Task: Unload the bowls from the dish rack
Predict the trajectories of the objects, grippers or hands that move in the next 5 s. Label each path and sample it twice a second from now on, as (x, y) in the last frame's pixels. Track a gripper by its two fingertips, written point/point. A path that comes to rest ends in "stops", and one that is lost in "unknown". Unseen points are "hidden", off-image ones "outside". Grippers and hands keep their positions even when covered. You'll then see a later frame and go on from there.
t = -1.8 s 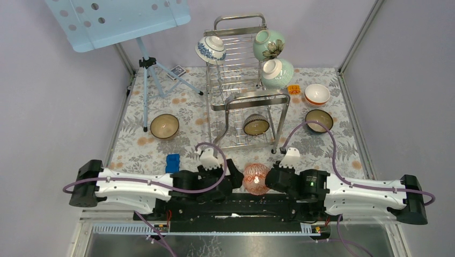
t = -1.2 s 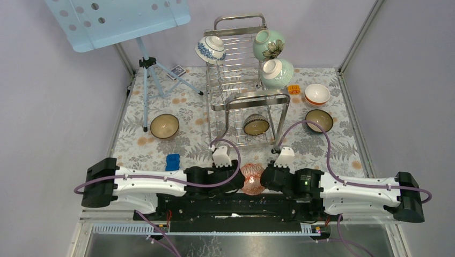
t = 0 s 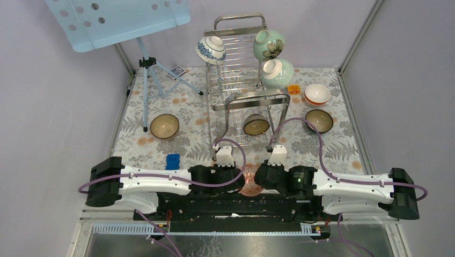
red patterned bowl: (250, 180) (264, 179) (285, 156) (309, 119) (296, 101) (288, 101) stops
robot's left gripper: (238, 178)/(238, 178) (232, 176)/(248, 174) (219, 179)/(235, 176) (214, 176)/(230, 173) (211, 176)/(226, 172) (210, 176)/(226, 172) (209, 175)/(224, 171) (208, 175)/(225, 171) (208, 174)/(225, 171) (208, 165)/(229, 165) (200, 147)/(222, 150)
robot's right gripper: (263, 178)/(263, 178) (279, 177)/(279, 177) (302, 159)/(302, 159) (324, 125)/(324, 125) (305, 107)/(305, 107) (297, 110)/(297, 110) (294, 111)/(294, 111) (293, 109)/(295, 111) (286, 98)/(298, 108) (306, 68)/(323, 80) (307, 103)/(323, 110)

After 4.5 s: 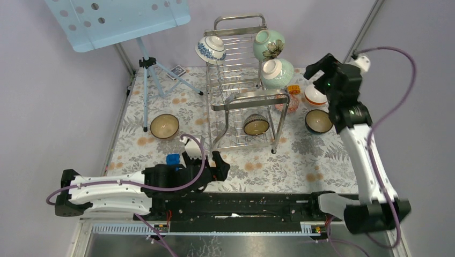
robot's left gripper: (208, 164)/(229, 164) (200, 146)/(222, 149) (192, 103)/(218, 104) (180, 64)/(196, 53) (187, 64)/(191, 51) (195, 59)/(192, 48) (198, 58)/(194, 49) (202, 52)/(197, 46) (204, 48)/(201, 45) (205, 44)/(205, 44) (207, 42)/(207, 42)
robot's right gripper: (308, 67)/(325, 80) (306, 104)/(322, 111) (295, 111)/(308, 112) (293, 112)/(306, 112) (290, 130)/(302, 130) (286, 141)/(297, 142) stops

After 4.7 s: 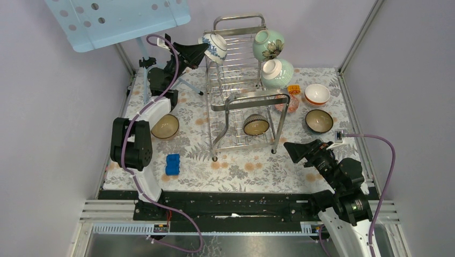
blue and white floral bowl: (213, 48) (210, 43) (206, 37) (213, 68) (225, 114) (241, 148) (239, 172) (238, 193) (244, 200) stops
robot's left gripper: (207, 43)/(207, 43) (206, 37)/(206, 37) (201, 32)/(201, 32) (209, 62)/(209, 62) (230, 132)/(230, 132) (245, 163)/(245, 163) (240, 189)/(240, 189) (228, 206)/(228, 206) (235, 209)/(235, 209) stops
robot's right gripper: (285, 143)/(296, 144) (285, 143)/(296, 144) (290, 145)/(304, 146) (313, 135)/(332, 135) (302, 128)/(320, 132) (299, 145)/(319, 148) (291, 155)/(309, 156) (281, 169)/(297, 167) (275, 170)/(289, 168) (259, 181)/(271, 177) (253, 191)/(261, 187)

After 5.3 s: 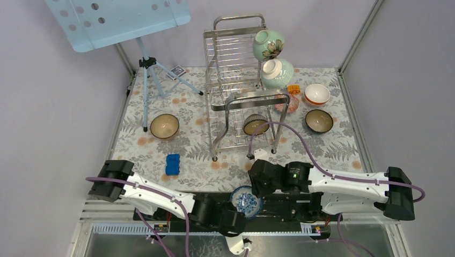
blue and white floral bowl: (247, 202) (247, 203) (255, 191) (273, 170) (290, 149) (307, 127) (295, 98) (289, 95) (287, 98) stops
robot's left gripper: (235, 210)/(235, 210) (235, 211)/(235, 211) (249, 200)/(236, 220) (238, 184)/(235, 208) (234, 177)/(241, 203) (230, 175)/(242, 198) (219, 171)/(236, 189) (217, 174)/(235, 189) stops
robot's right gripper: (253, 192)/(258, 189) (257, 194)/(257, 194) (268, 185)/(268, 185) (287, 171)/(287, 171) (307, 155)/(307, 155) (322, 136)/(322, 136) (304, 105)/(304, 105) (298, 100)/(298, 100) (296, 102)/(296, 102) (296, 106)/(296, 106) (293, 104)/(296, 107)

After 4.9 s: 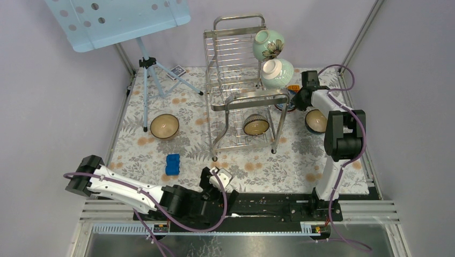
robot's left gripper: (219, 177)/(238, 192) (220, 177)/(238, 192) (220, 177)/(238, 192) (221, 178)/(239, 192) (220, 178)/(239, 193) (220, 178)/(239, 193) (221, 178)/(239, 193) (221, 178)/(239, 194) (222, 170)/(241, 186) (204, 151)/(226, 163) (203, 151)/(224, 161)
robot's right gripper: (293, 105)/(296, 107) (290, 102)/(296, 107) (291, 101)/(298, 107) (292, 99)/(300, 105) (296, 101)/(300, 104) (297, 103)/(300, 104) (297, 105)/(299, 107) (295, 104)/(301, 108) (305, 73)/(314, 82) (299, 68)/(308, 81) (295, 65)/(296, 75)

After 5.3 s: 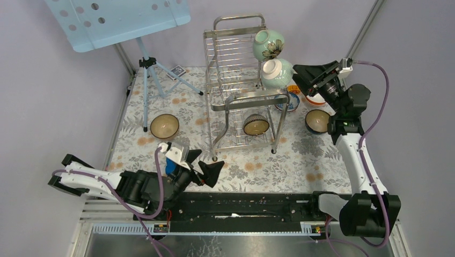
pale green bowl with white foot: (277, 74) (277, 74) (277, 74) (276, 73) (276, 62) (280, 43) (285, 77) (268, 112) (248, 150) (238, 177) (243, 182)
robot's left gripper: (202, 150)/(223, 161) (202, 149)/(224, 160) (204, 149)/(226, 160) (204, 149)/(225, 160) (204, 149)/(225, 159) (199, 147)/(221, 156) (167, 125)/(190, 128) (158, 123)/(180, 123) (157, 126)/(179, 126) (162, 131)/(184, 132) (174, 139)/(197, 143)
robot's right gripper: (295, 65)/(293, 73) (295, 66)/(291, 72) (291, 68)/(288, 73) (286, 67)/(284, 70) (280, 62)/(280, 62) (282, 31)/(282, 31) (282, 83)/(282, 83) (231, 124)/(231, 124) (214, 178)/(214, 178) (232, 192)/(232, 192) (237, 187)/(237, 187)

